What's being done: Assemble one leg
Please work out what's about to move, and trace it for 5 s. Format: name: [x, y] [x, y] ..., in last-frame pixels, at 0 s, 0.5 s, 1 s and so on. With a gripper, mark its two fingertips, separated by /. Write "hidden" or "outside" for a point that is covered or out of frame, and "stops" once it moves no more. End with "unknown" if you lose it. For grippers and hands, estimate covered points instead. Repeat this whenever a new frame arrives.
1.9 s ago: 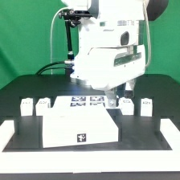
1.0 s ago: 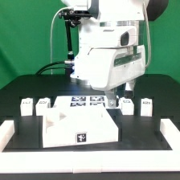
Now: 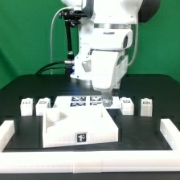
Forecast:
white square tabletop: [78, 126] [78, 126] [78, 126] [78, 126] [78, 126] [78, 126] [75, 125] [75, 124] [82, 125] [102, 132] [125, 137]
robot gripper: [107, 106]/[115, 96] [104, 107]/[107, 97] [94, 107]/[96, 97] [81, 107]/[82, 97] [79, 111]/[80, 101] [78, 116]/[78, 105] [77, 114]/[77, 110] [76, 113]/[77, 111] [85, 114]/[86, 111] [105, 120]/[105, 118] [124, 125]/[123, 122]

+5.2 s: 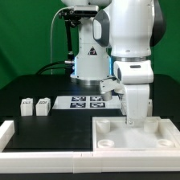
robot gripper: [131, 126]/[130, 123] [132, 130]/[128, 119] [132, 131]/[127, 118] [126, 121]/[123, 109] [125, 105]/[123, 95] [120, 103]/[140, 95] [124, 100]/[156, 96] [129, 98]/[164, 97] [128, 97]/[163, 97] [126, 98]/[160, 99] [129, 101]/[163, 102]

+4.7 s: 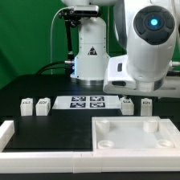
white tagged table leg: [147, 107] [147, 107] [147, 107] [147, 107] [148, 107] [144, 101] [145, 88] [148, 83] [148, 80] [153, 85] [160, 93]
robot gripper: [125, 100]/[159, 101] [132, 101]/[166, 102] [133, 104]/[166, 104] [132, 106]/[164, 107] [141, 107]/[155, 107] [138, 101]/[152, 101] [138, 87]/[153, 88] [140, 82]/[156, 82] [140, 79]/[157, 79] [145, 84]/[163, 83] [150, 91]/[169, 89]

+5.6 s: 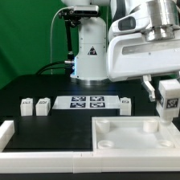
white tagged table leg: [168, 102] [168, 108] [168, 115] [167, 121] [166, 125] stops
robot gripper: [157, 100]/[177, 97] [156, 106]/[176, 103] [156, 113]/[176, 109] [155, 118]/[176, 115] [154, 123]/[175, 120] [149, 125]/[178, 120] [146, 126]/[178, 120] [145, 126]/[178, 119] [146, 122]/[178, 116] [146, 121]/[178, 115] [149, 121]/[178, 115]

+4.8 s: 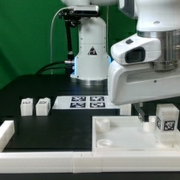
robot gripper: [145, 122]/[178, 114] [155, 120]/[176, 117] [155, 119]/[177, 118] [156, 116]/[177, 120] [153, 117]/[178, 120] [150, 118]/[178, 119] [149, 121]/[178, 117] [153, 125]/[178, 116] [159, 123]/[178, 119] [157, 120]/[177, 125] [156, 118]/[177, 130]

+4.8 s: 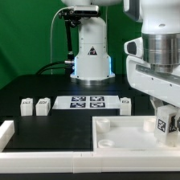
robot gripper: [158, 119]/[176, 130] [152, 117]/[178, 131] [152, 122]/[178, 122] [156, 124]/[178, 121] [161, 126]/[178, 120] [157, 121]/[178, 122] [157, 120]/[175, 130] [152, 116]/[178, 133] [150, 122]/[178, 125] [150, 127]/[178, 118] [153, 128]/[178, 117]

